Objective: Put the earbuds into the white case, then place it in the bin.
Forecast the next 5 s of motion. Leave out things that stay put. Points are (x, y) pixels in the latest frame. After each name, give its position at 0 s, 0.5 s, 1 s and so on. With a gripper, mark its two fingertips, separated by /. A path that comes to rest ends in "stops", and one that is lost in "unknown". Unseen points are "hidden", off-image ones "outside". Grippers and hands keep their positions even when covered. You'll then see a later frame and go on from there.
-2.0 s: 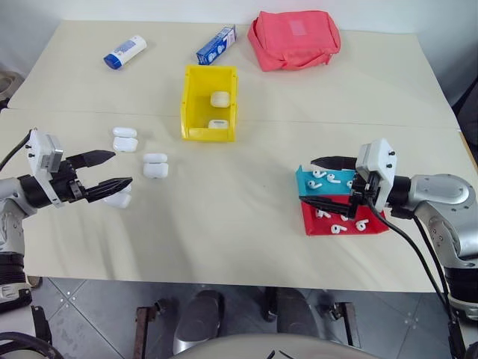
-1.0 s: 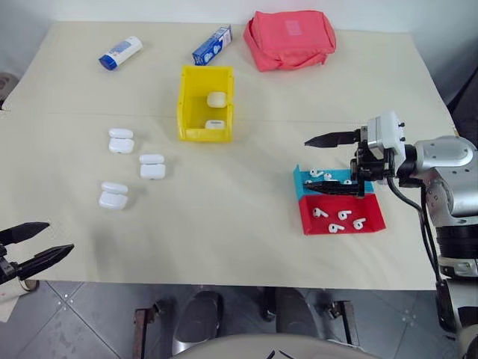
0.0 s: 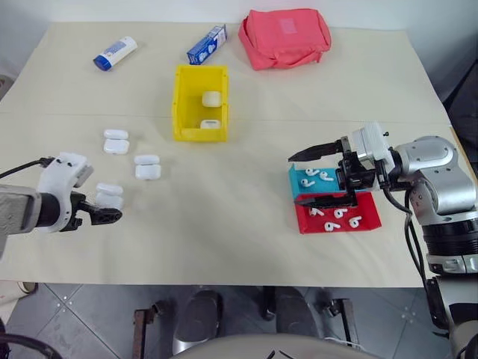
white earbud case: (110, 197) (110, 197) (125, 176) (150, 142) (196, 121) (243, 153) (254, 171) (259, 178) (261, 182) stops
left gripper: (96, 200)/(122, 215) (107, 194)/(127, 209) (125, 172)/(143, 190) (150, 137)/(167, 160) (194, 114)/(211, 143) (245, 142)/(253, 178) (256, 160)/(261, 196) (260, 167)/(265, 202) (263, 171)/(267, 207) stops
right gripper: (288, 159)/(294, 202) (289, 164)/(295, 208) (296, 163)/(300, 207) (305, 157)/(306, 201) (319, 158)/(313, 199) (341, 183)/(328, 216) (352, 216)/(343, 241) (353, 221)/(344, 244) (346, 222)/(337, 240) (342, 223)/(335, 239) (340, 223)/(332, 238)

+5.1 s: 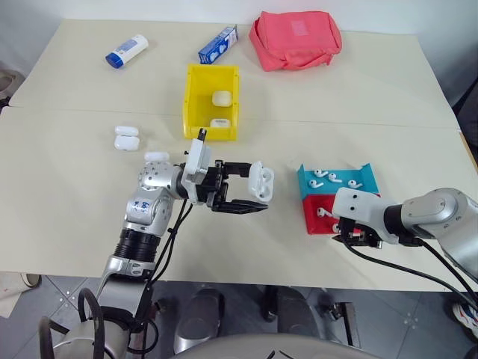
white earbud case: (261, 182) (259, 182) (259, 180) (258, 177) (258, 174) (263, 170) (267, 166) (266, 168) (266, 174) (264, 176) (262, 175)
white earbud: (340, 228) (340, 228) (335, 222) (328, 215) (314, 191) (292, 175) (270, 159) (276, 152) (272, 166) stops
left gripper: (264, 171)/(268, 206) (262, 171)/(267, 206) (261, 169)/(267, 204) (261, 166)/(267, 201) (260, 164)/(267, 197) (266, 159)/(272, 194) (271, 153)/(277, 191) (269, 156)/(273, 194) (270, 162)/(273, 199) (267, 165)/(270, 200) (266, 164)/(269, 200)
right gripper: (339, 223)/(332, 238) (340, 224)/(334, 238) (335, 218)/(330, 230) (329, 210)/(325, 221) (317, 187)/(311, 197) (294, 170)/(286, 182) (272, 153)/(261, 168) (278, 146)/(269, 159) (274, 160)/(266, 174) stops

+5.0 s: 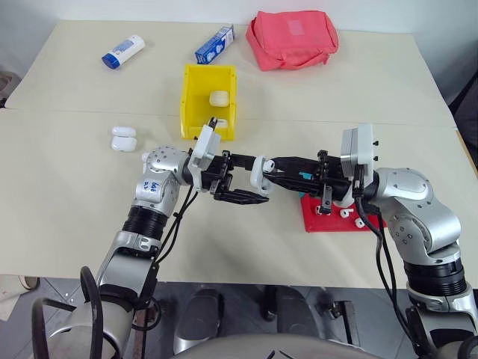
white earbud case: (262, 175) (263, 174) (263, 173) (262, 171) (262, 170) (265, 166) (269, 161) (273, 162) (273, 162) (271, 162) (266, 158)
white earbud: (268, 166) (268, 165) (269, 164) (270, 163) (271, 161) (274, 153) (278, 149) (282, 151) (280, 155) (278, 155) (273, 152)
left gripper: (266, 164)/(269, 200) (266, 163)/(269, 199) (266, 162)/(269, 198) (265, 160)/(269, 196) (265, 158)/(269, 195) (267, 154)/(271, 191) (271, 150)/(276, 186) (275, 152)/(279, 188) (275, 152)/(279, 188) (273, 151)/(278, 187) (267, 148)/(272, 182)
right gripper: (270, 159)/(262, 174) (268, 155)/(262, 174) (268, 154)/(262, 173) (267, 153)/(262, 173) (274, 149)/(269, 169) (310, 138)/(300, 157) (328, 134)/(312, 149) (301, 122)/(288, 138) (294, 126)/(282, 143) (309, 127)/(296, 144) (388, 198)/(373, 211)

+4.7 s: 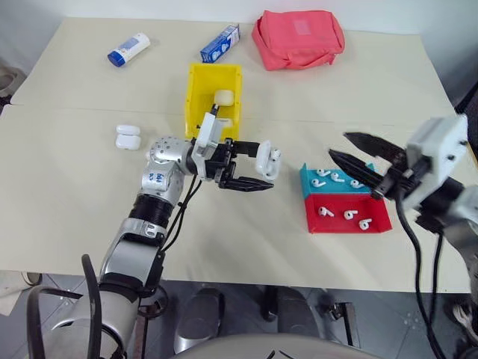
white earbud case: (267, 161) (264, 156) (263, 154) (262, 165) (264, 172) (263, 178) (262, 180) (262, 181) (262, 174) (266, 162) (268, 162)
white earbud: (275, 155) (272, 150) (270, 148) (270, 159) (271, 166) (270, 171) (268, 173) (268, 173) (269, 167) (273, 155) (274, 155)
white earbud: (337, 177) (338, 178) (338, 178) (340, 177) (337, 176) (333, 174) (331, 174) (331, 174) (324, 167) (298, 157) (274, 158)
left gripper: (270, 150)/(274, 185) (266, 146)/(271, 179) (264, 145)/(270, 178) (264, 154)/(269, 189) (266, 160)/(270, 196) (266, 166)/(270, 202) (265, 168)/(269, 204) (265, 168)/(269, 204) (265, 163)/(270, 198) (268, 153)/(274, 186) (269, 152)/(275, 186)
right gripper: (343, 134)/(328, 150) (418, 241)/(403, 252) (416, 187)/(382, 218) (375, 160)/(352, 182) (354, 157)/(341, 180) (339, 156)/(331, 177) (332, 159)/(326, 176) (329, 163)/(324, 178) (322, 161)/(318, 171) (296, 150)/(291, 163) (275, 150)/(268, 162)

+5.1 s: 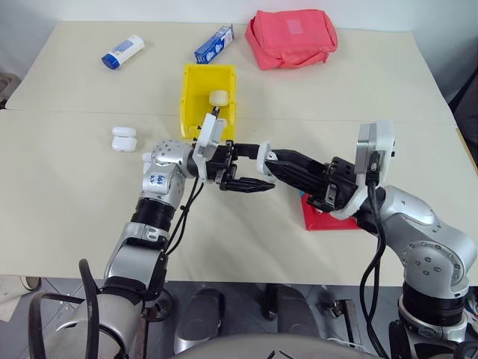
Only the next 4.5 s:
white earbud case: (268, 162) (270, 165) (270, 168) (267, 163) (267, 161) (270, 158) (268, 157) (262, 146) (244, 124) (208, 94)
white earbud: (270, 158) (272, 167) (274, 174) (271, 171) (270, 169) (273, 165) hidden hidden hidden hidden
left gripper: (270, 153)/(276, 186) (272, 155)/(277, 189) (273, 158)/(276, 192) (270, 153)/(274, 188) (268, 150)/(271, 183) (270, 145)/(270, 178) (270, 146)/(269, 177) (264, 135)/(264, 165) (243, 113)/(249, 141) (202, 87)/(217, 108)
right gripper: (272, 150)/(264, 162) (272, 160)/(266, 173) (273, 166)/(268, 180) (275, 174)/(266, 190) (283, 156)/(277, 166) (280, 138)/(279, 142) (266, 149)/(264, 152) (292, 160)/(291, 164) (322, 164)/(313, 181) (327, 151)/(308, 183)

